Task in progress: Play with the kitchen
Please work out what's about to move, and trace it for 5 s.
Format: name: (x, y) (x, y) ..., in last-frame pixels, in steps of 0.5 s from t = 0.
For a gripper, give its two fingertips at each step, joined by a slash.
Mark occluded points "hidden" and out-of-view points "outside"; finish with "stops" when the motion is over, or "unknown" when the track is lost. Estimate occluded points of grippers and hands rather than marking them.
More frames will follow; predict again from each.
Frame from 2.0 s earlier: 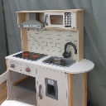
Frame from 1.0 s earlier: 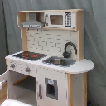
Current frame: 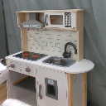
gripper: (4, 61)/(9, 65) (7, 55)/(13, 59) (11, 50)/(17, 53) (14, 46)/(20, 49) (17, 41)/(23, 44) (19, 38)/(26, 40) (21, 33)/(28, 35) (24, 29)/(30, 30) (26, 25)/(33, 26) (33, 24)/(40, 24) (40, 23)/(48, 24)

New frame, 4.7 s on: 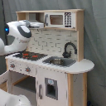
gripper: (35, 23)/(43, 24) (41, 23)/(49, 24) (43, 23)/(51, 24) (43, 24)/(51, 25) (42, 23)/(50, 23) (44, 23)/(52, 23) (43, 22)/(51, 23) (48, 22)/(48, 22) (44, 22)/(52, 22) (42, 22)/(50, 22) (46, 23)/(46, 23)

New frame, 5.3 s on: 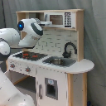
white toy microwave door: (60, 20) (59, 20) (58, 20) (58, 20) stops
gripper: (46, 23)/(46, 23) (45, 23)/(45, 23) (44, 24)/(44, 24) (43, 24)/(43, 24) (42, 25)/(42, 25) (42, 25)/(42, 25) (36, 23)/(45, 25) (28, 20)/(38, 21) (20, 17)/(30, 18) (17, 16)/(27, 17) (16, 14)/(26, 15)

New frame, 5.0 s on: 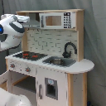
gripper: (16, 14)/(26, 15) (15, 13)/(24, 14) (14, 12)/(23, 14) (13, 12)/(22, 14) (13, 12)/(21, 15) (12, 12)/(21, 16) (12, 13)/(20, 17) (11, 13)/(20, 18) (11, 14)/(19, 19) (13, 13)/(20, 20) (15, 13)/(22, 21)

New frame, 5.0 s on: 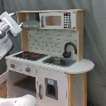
gripper: (15, 13)/(22, 21) (18, 14)/(24, 22) (19, 15)/(25, 23) (20, 15)/(25, 24) (25, 13)/(29, 22) (27, 16)/(29, 20) (33, 16)/(33, 16) (40, 19)/(40, 19) (44, 19)/(44, 19) (47, 22)/(47, 22) (46, 24)/(46, 24)

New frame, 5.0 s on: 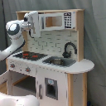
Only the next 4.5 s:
white toy microwave door: (57, 21) (58, 22) (59, 22) stops
gripper: (46, 24)/(46, 24) (45, 26)/(45, 26) (46, 27)/(46, 27) (45, 27)/(45, 27) (44, 21)/(45, 31) (40, 19)/(42, 30) (37, 17)/(39, 28) (28, 14)/(31, 25) (21, 15)/(25, 25) (16, 20)/(22, 29)

